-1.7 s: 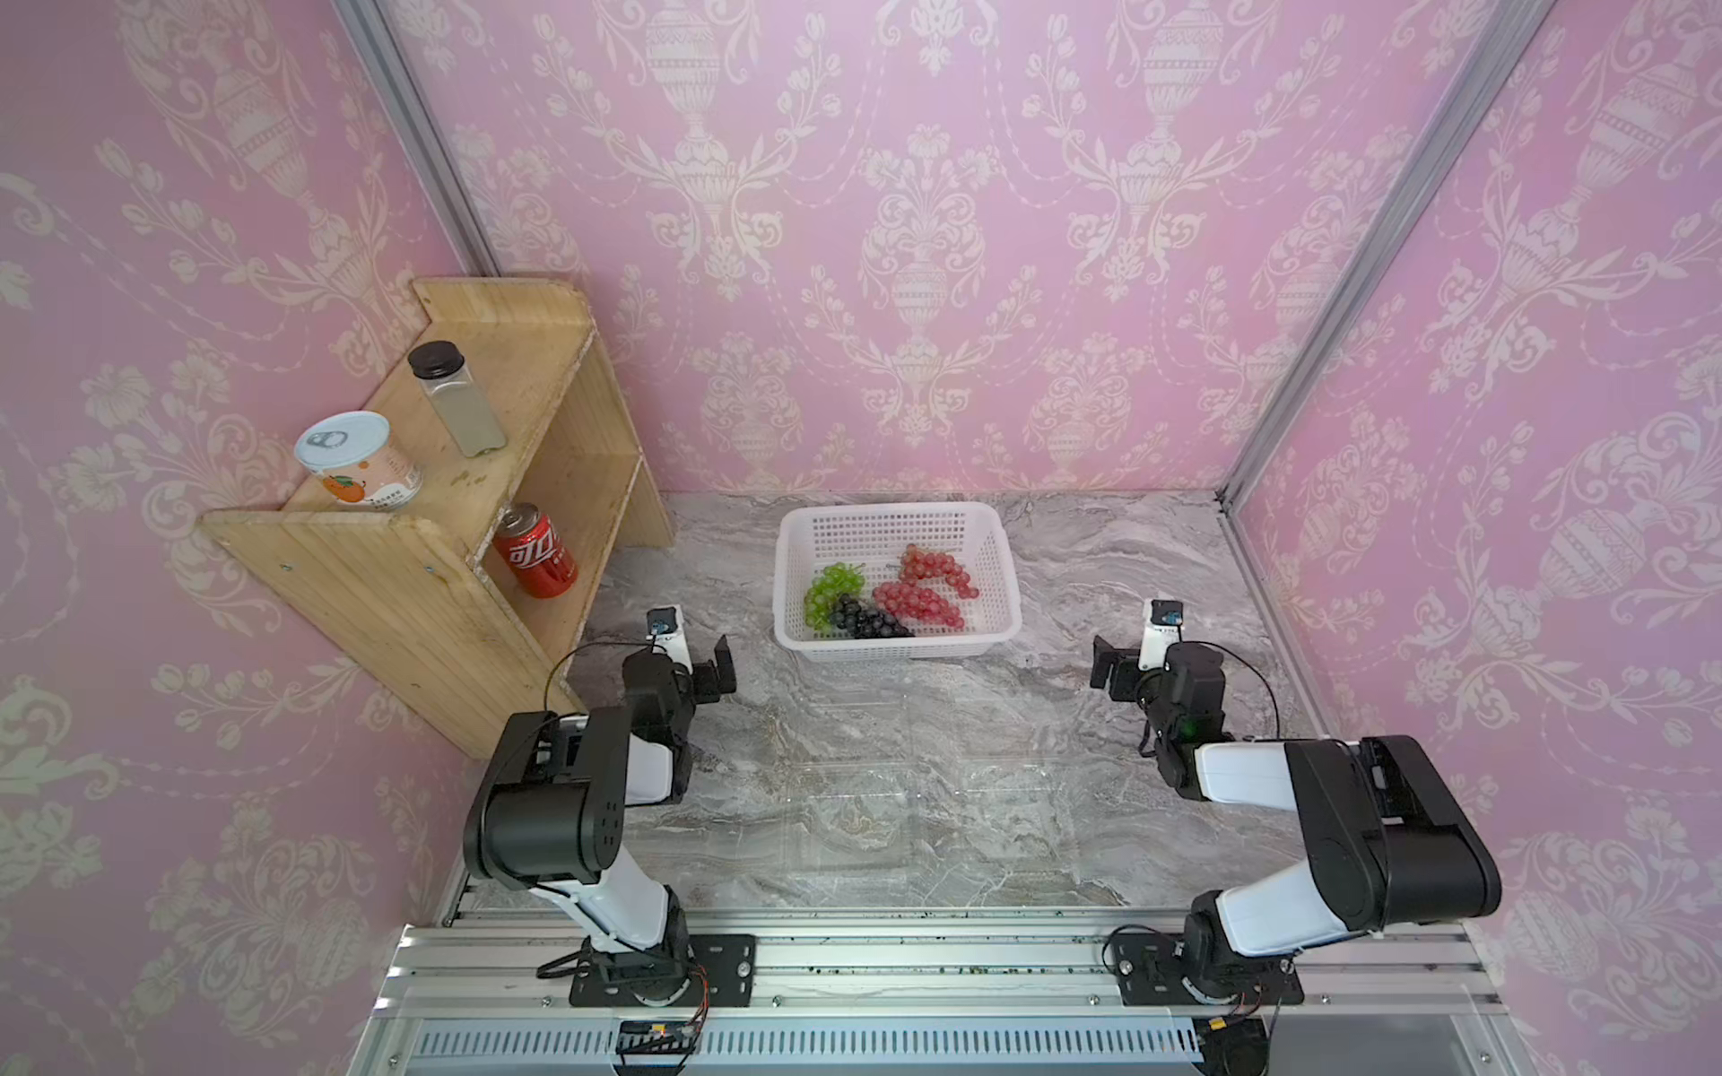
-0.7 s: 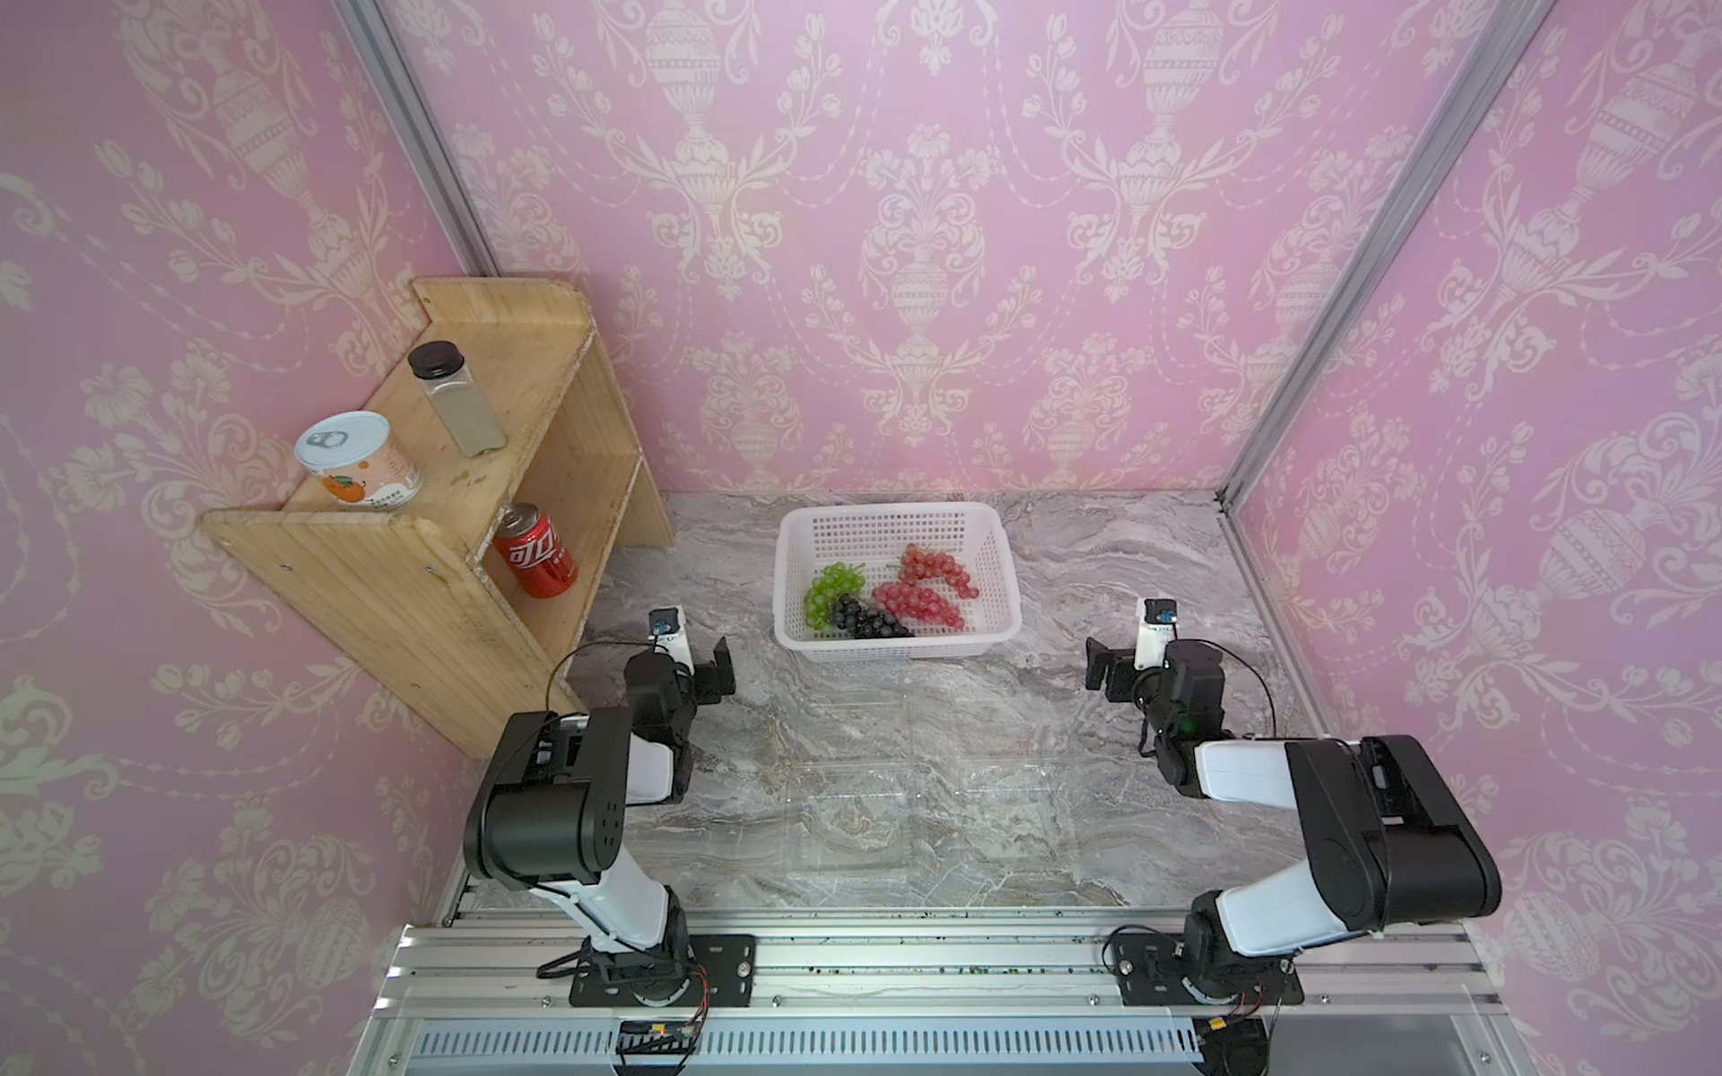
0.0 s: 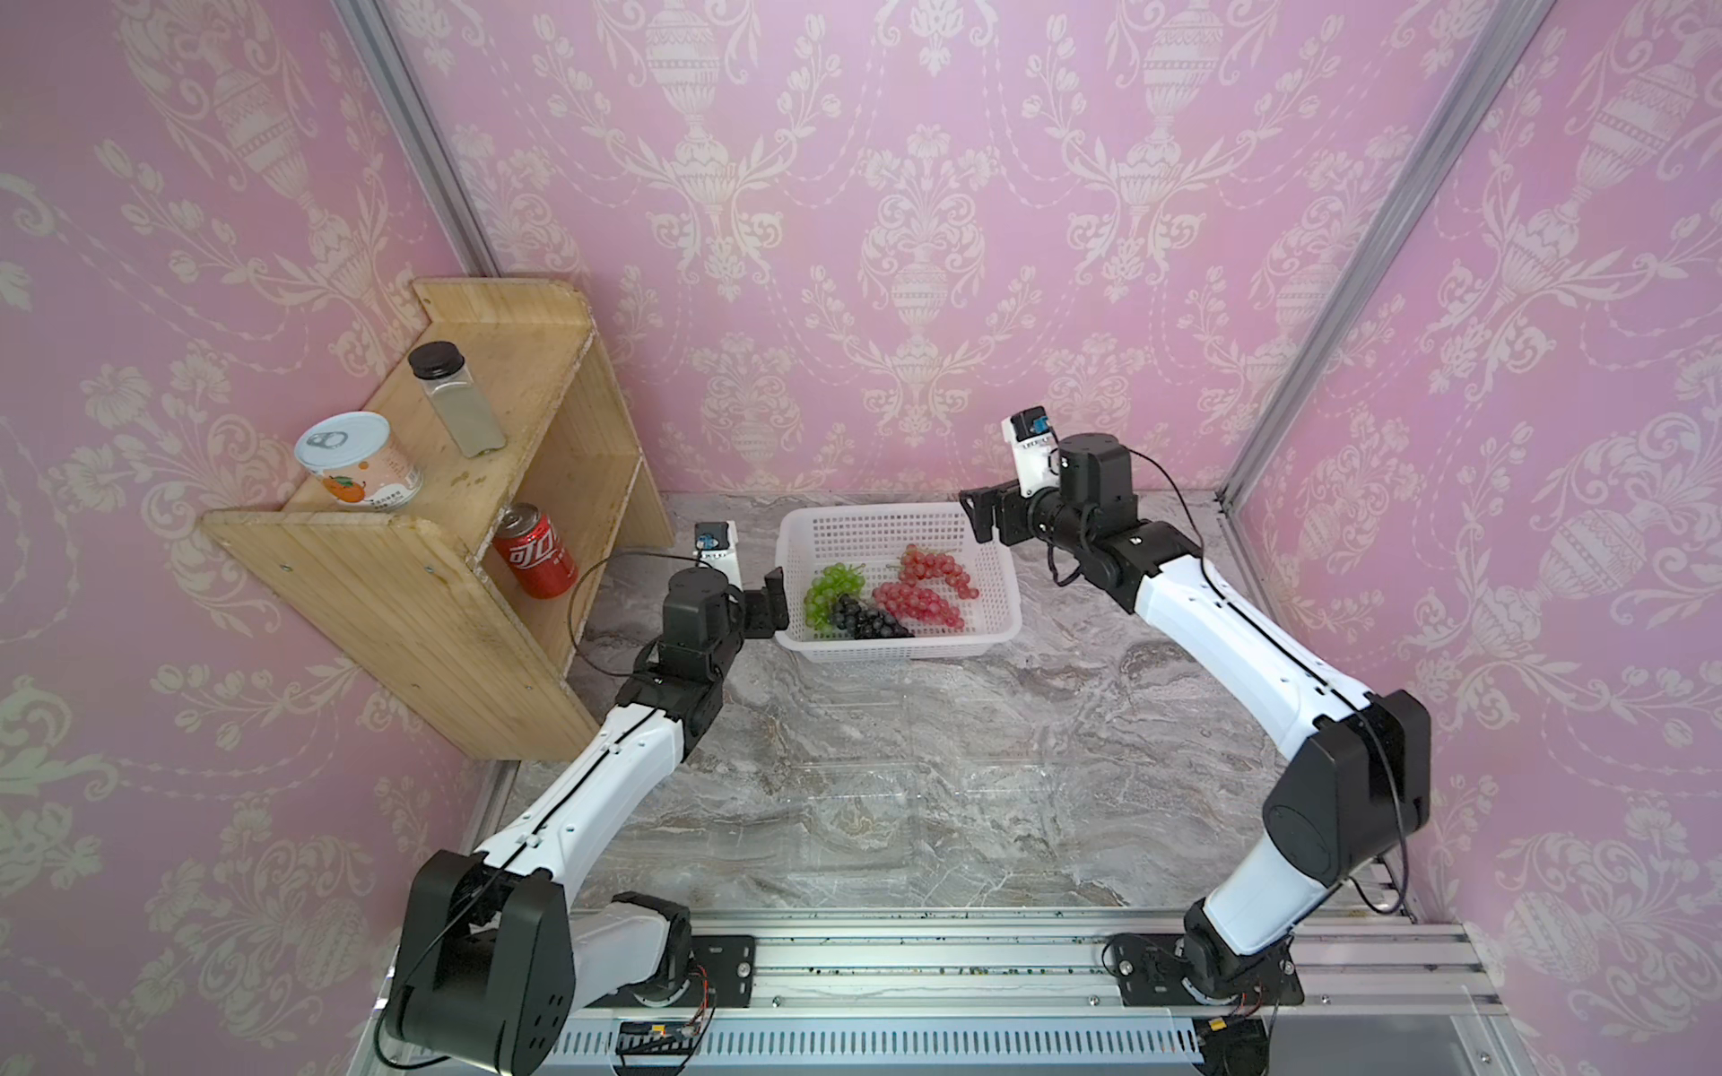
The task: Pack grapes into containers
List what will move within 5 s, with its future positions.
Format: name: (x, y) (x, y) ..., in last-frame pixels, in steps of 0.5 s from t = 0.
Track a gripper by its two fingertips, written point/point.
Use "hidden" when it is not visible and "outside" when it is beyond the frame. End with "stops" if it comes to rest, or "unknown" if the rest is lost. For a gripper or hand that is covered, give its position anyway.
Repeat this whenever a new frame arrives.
red grape bunch: (936, 570) (936, 570) (938, 572) (936, 572) (932, 529) (913, 583) (878, 754) (858, 810) stops
robot's left gripper: (720, 573)/(779, 572) (752, 583)/(808, 579) (754, 587)/(810, 583) (755, 594)/(811, 589) (753, 591)/(809, 586) (740, 581)/(799, 574) (716, 588)/(777, 577) (711, 586)/(773, 574) (711, 591)/(773, 579) (716, 588)/(778, 575) (728, 588)/(788, 576)
robot's right gripper: (965, 495)/(1025, 476) (913, 566)/(960, 549) (912, 571)/(962, 553) (936, 568)/(938, 567) (944, 509)/(946, 508) (944, 561)/(946, 560) (898, 756)/(900, 754) (870, 801)/(872, 799) (844, 808)/(875, 778) (887, 569)/(939, 549) (894, 604)/(943, 584)

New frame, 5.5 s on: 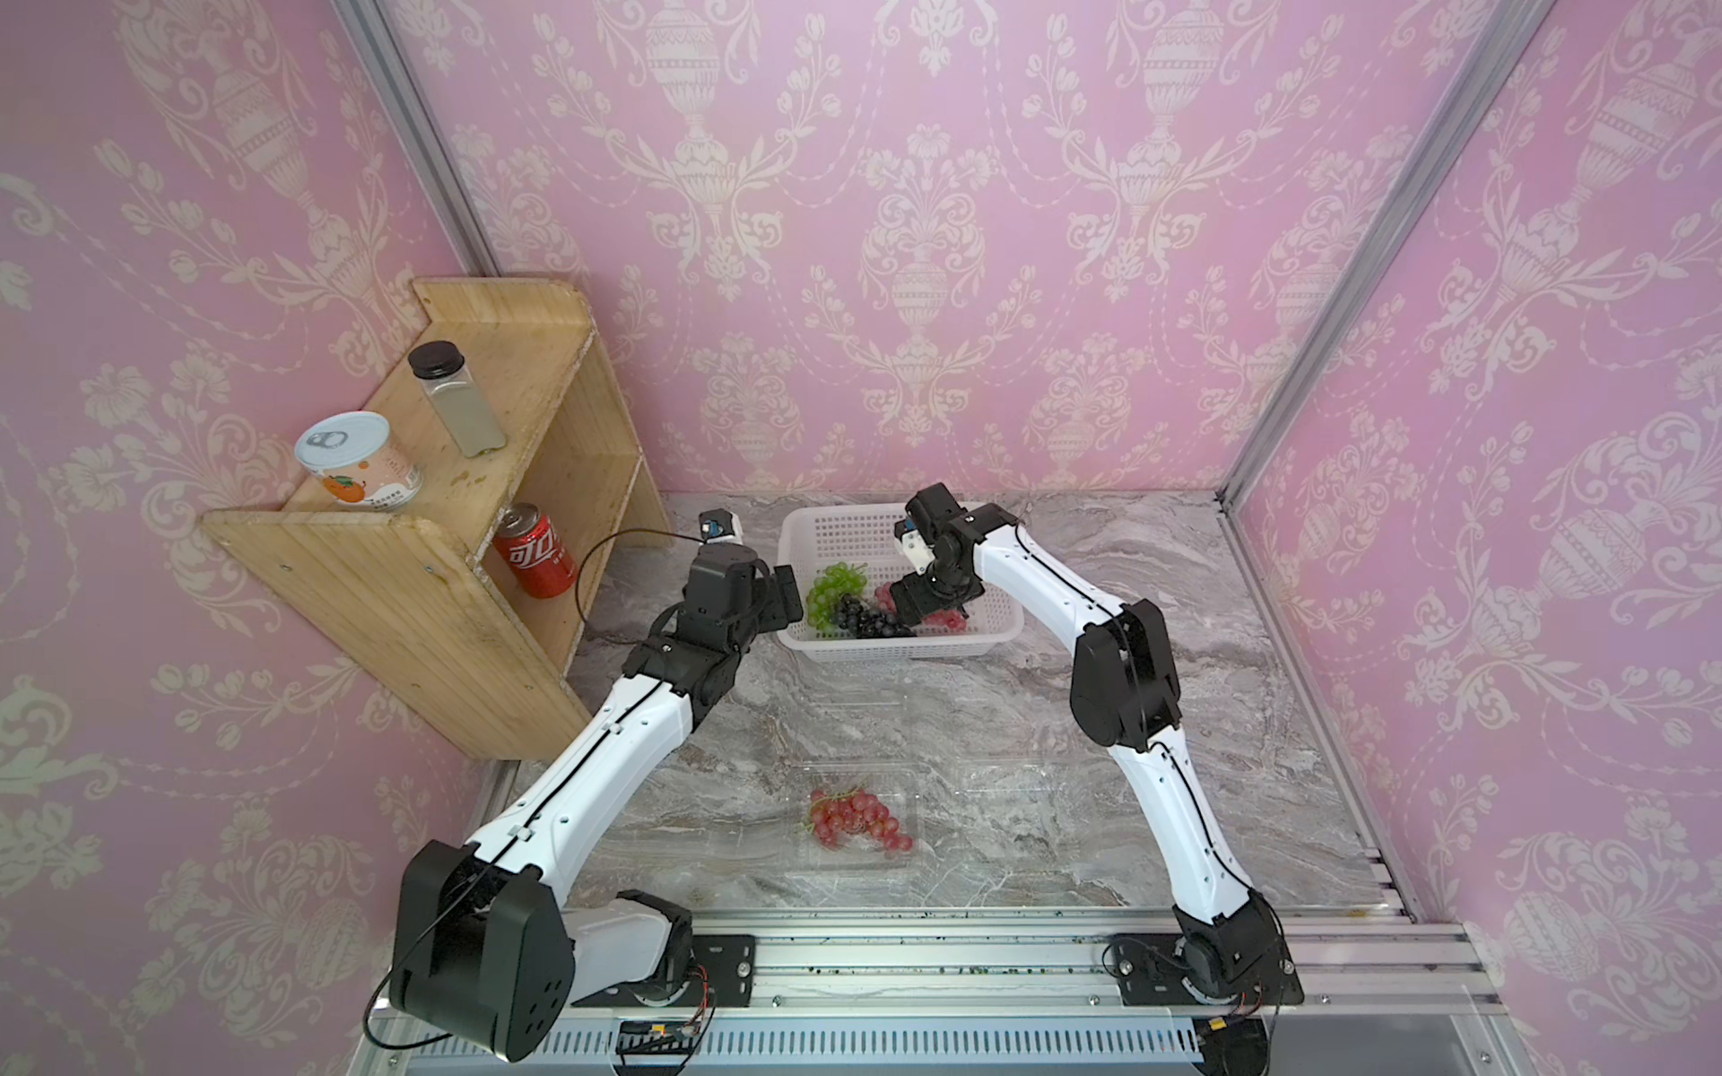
red grape bunch: (920, 608) (923, 606) (926, 589) (919, 581) (875, 743) (851, 821) (854, 838) stops
robot's left gripper: (728, 586)/(789, 574) (728, 585)/(790, 574) (729, 585)/(790, 574) (729, 587)/(790, 576) (719, 594)/(780, 580) (712, 604)/(774, 589) (712, 606)/(774, 590) (719, 657)/(778, 643) (745, 759)/(799, 737) (770, 750)/(819, 725) (781, 740)/(828, 714)
robot's right gripper: (903, 617)/(947, 598) (916, 610)/(929, 603) (925, 578)/(928, 576) (914, 574)/(917, 571) (876, 761)/(878, 757) (850, 820)/(852, 816) (847, 844)/(867, 808) (866, 763)/(908, 738) (872, 741)/(921, 734) (876, 743)/(927, 745) (863, 735)/(911, 740)

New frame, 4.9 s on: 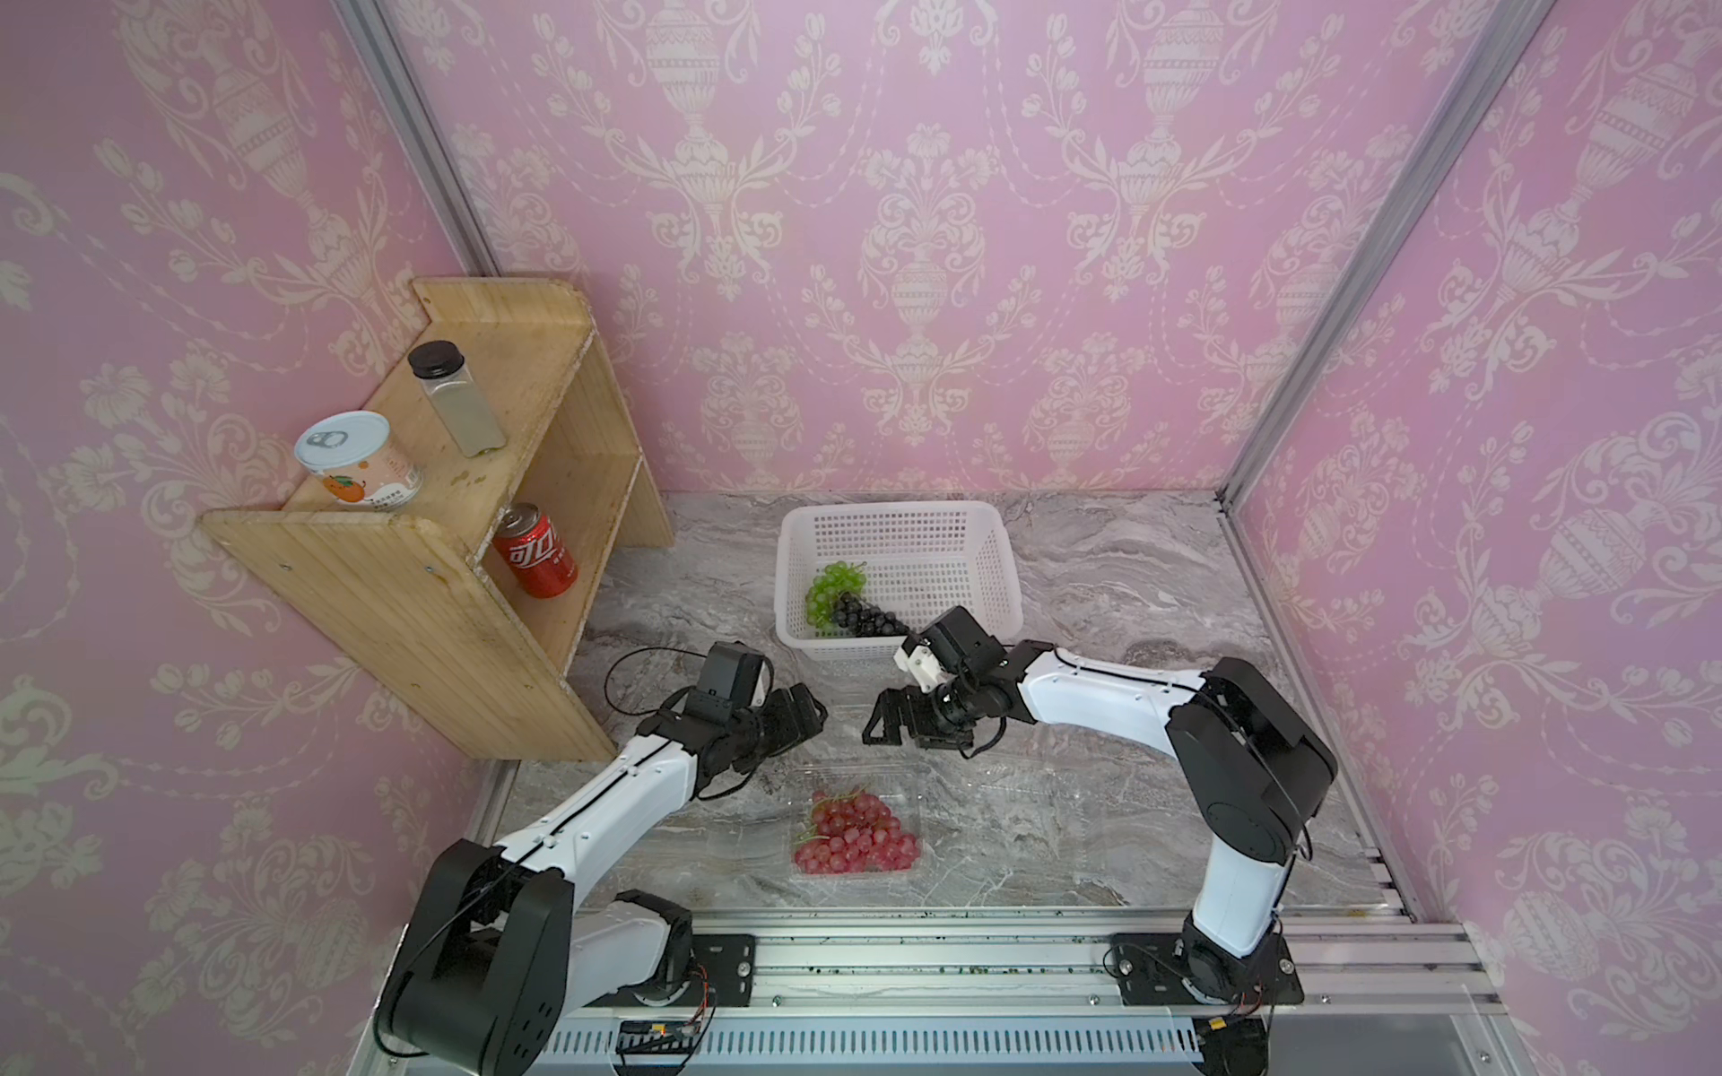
clear plastic clamshell container: (858, 785) (856, 780) (858, 775) (861, 769) (860, 772) (859, 774) (858, 788) (857, 811) (855, 822) stops
robot's left gripper: (779, 740)/(826, 714) (786, 729)/(831, 703) (792, 688)/(837, 662) (798, 661)/(842, 637) (795, 654)/(841, 630) (795, 651)/(842, 628) (804, 664)/(853, 643) (826, 720)/(877, 707) (826, 775)/(868, 762) (824, 792)/(863, 782) (834, 791)/(876, 787)
robot's right gripper: (865, 738)/(914, 743) (857, 721)/(902, 726) (859, 711)/(903, 713) (871, 682)/(901, 681) (878, 684)/(907, 677) (877, 696)/(905, 688) (867, 767)/(894, 751) (871, 822)/(901, 806) (867, 829)/(901, 814) (892, 832)/(925, 817) (908, 865)/(941, 853)

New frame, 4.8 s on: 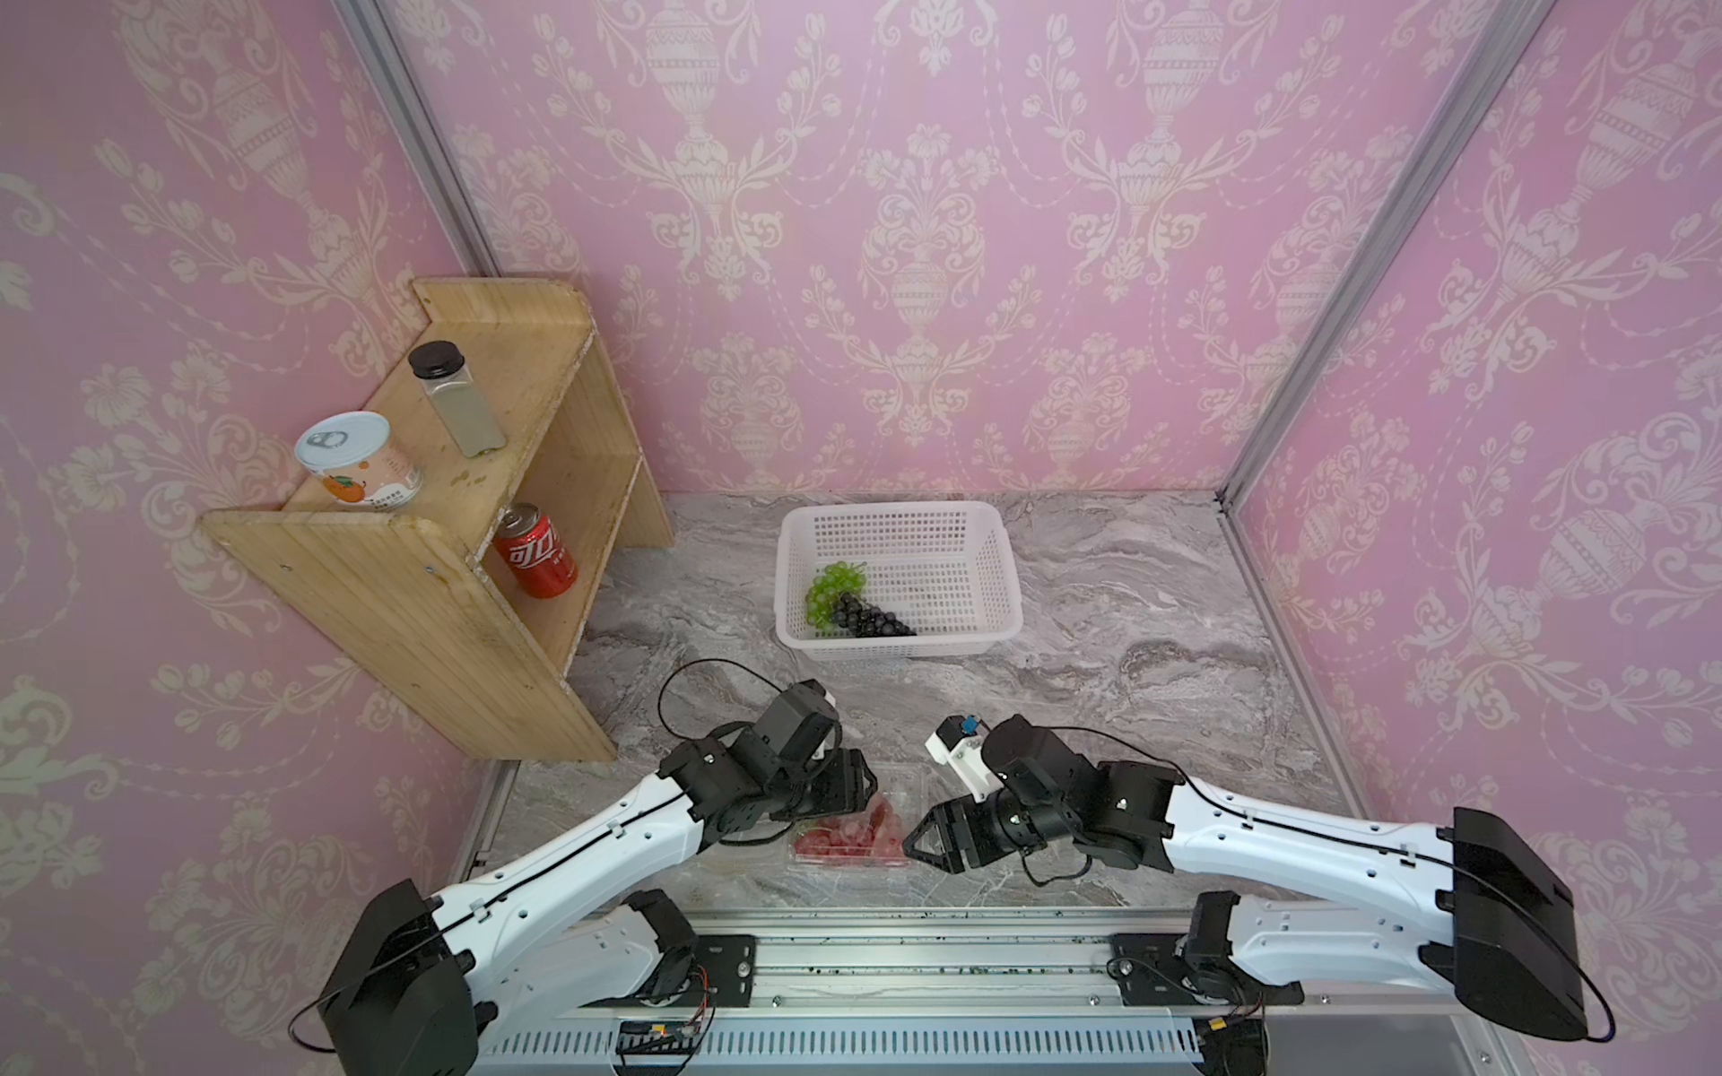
red grape bunch: (856, 823) (856, 823) (856, 823) (854, 813) (846, 783) (838, 769) stops
red grape bunch: (853, 845) (853, 845) (853, 845) (852, 832) (849, 799) (843, 783) stops
clear plastic clamshell container: (853, 831) (856, 831) (856, 831) (852, 819) (846, 788) (841, 772) stops
robot's left gripper: (833, 793)/(875, 786) (833, 789)/(875, 786) (832, 788)/(874, 785) (821, 778)/(866, 775) (801, 751)/(846, 743) (803, 730)/(847, 721) (811, 734)/(854, 725) stops
robot's right gripper: (904, 849)/(938, 837) (931, 897)/(959, 896) (900, 905)/(927, 908) (841, 881)/(869, 884) (813, 815)/(840, 819) (849, 802)/(874, 809) (894, 771)/(916, 786) (909, 743)/(929, 758) (901, 750)/(916, 761) (896, 747)/(906, 755) (886, 751)/(894, 758)

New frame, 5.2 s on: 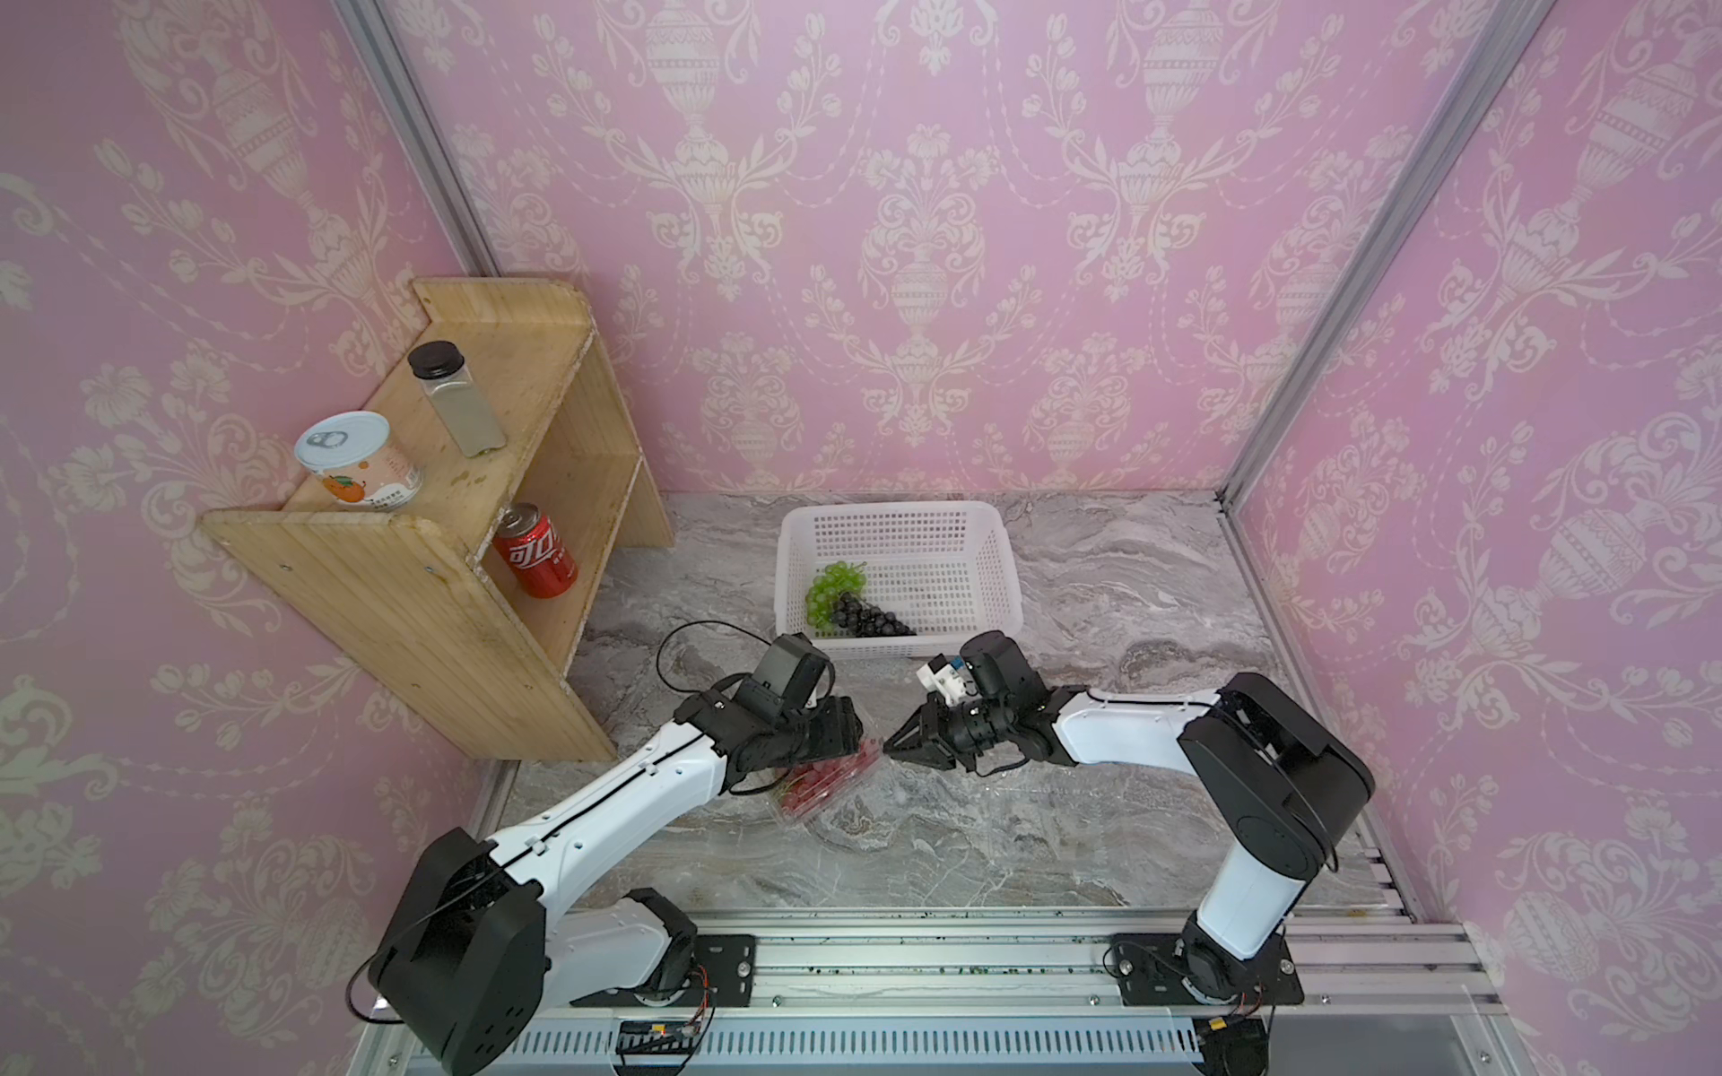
red grape bunch: (826, 769) (822, 769) (818, 769) (818, 766) (819, 764) (823, 761) (839, 741) (856, 721) stops
red grape bunch: (831, 780) (827, 780) (823, 780) (825, 776) (827, 775) (831, 772) (846, 755) (861, 737) stops
clear plastic clamshell container: (829, 772) (825, 772) (821, 772) (821, 770) (822, 769) (825, 767) (842, 746) (858, 726) stops
robot's left gripper: (818, 739)/(861, 730) (818, 739)/(861, 731) (819, 740)/(861, 731) (808, 716)/(851, 705) (743, 794)/(794, 759) (759, 797)/(807, 756) (787, 729)/(836, 697) (786, 709)/(835, 680) (788, 709)/(837, 682) (784, 699)/(836, 676) (754, 760)/(803, 734)
robot's right gripper: (884, 748)/(890, 753) (881, 744)/(884, 747) (878, 742)/(885, 748) (885, 723)/(906, 738) (889, 702)/(911, 719) (902, 685)/(921, 706) (907, 685)/(927, 705) (907, 678)/(929, 695) (885, 711)/(911, 723) (887, 724)/(917, 736) (905, 706)/(939, 723)

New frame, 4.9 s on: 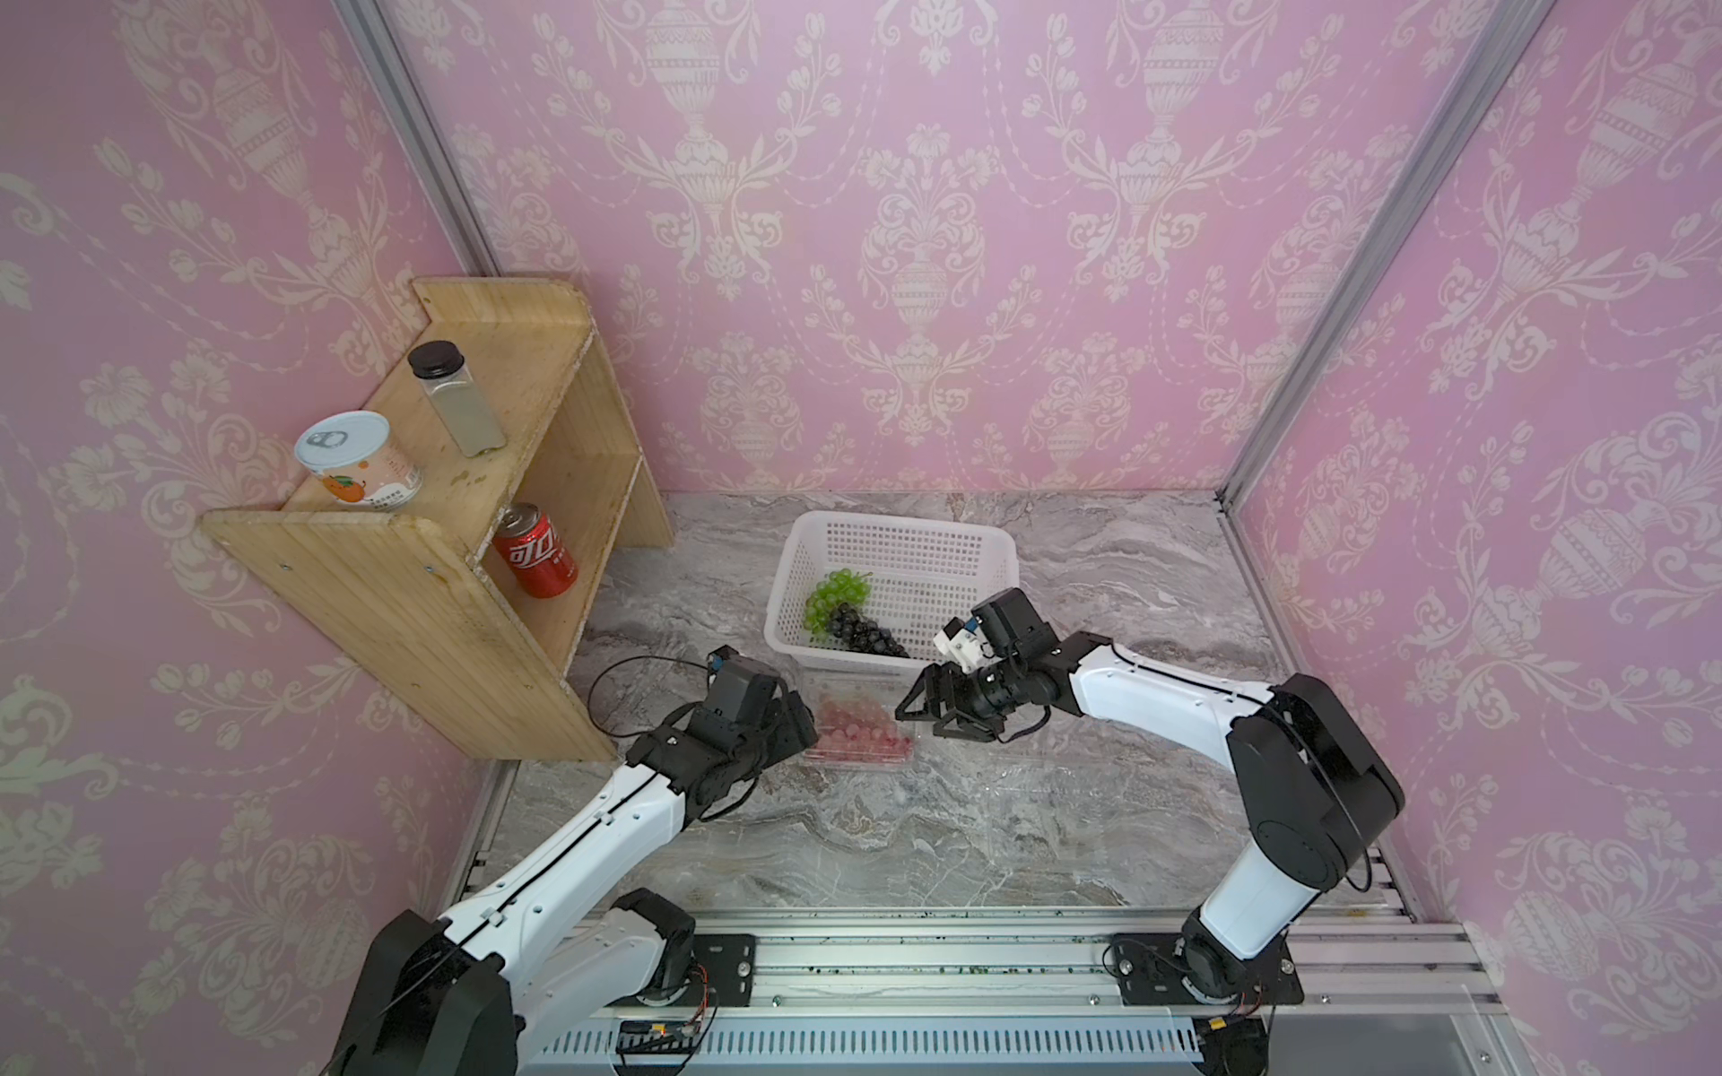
robot's left gripper: (761, 742)/(811, 717) (759, 779)/(803, 752) (770, 782)/(798, 760) (775, 770)/(796, 749) (770, 762)/(789, 741) (774, 752)/(792, 733) (781, 742)/(792, 729) (784, 740)/(794, 728) stops
robot's right gripper: (898, 714)/(933, 730) (900, 659)/(931, 678) (904, 657)/(934, 676) (912, 668)/(938, 686) (882, 688)/(908, 702) stops

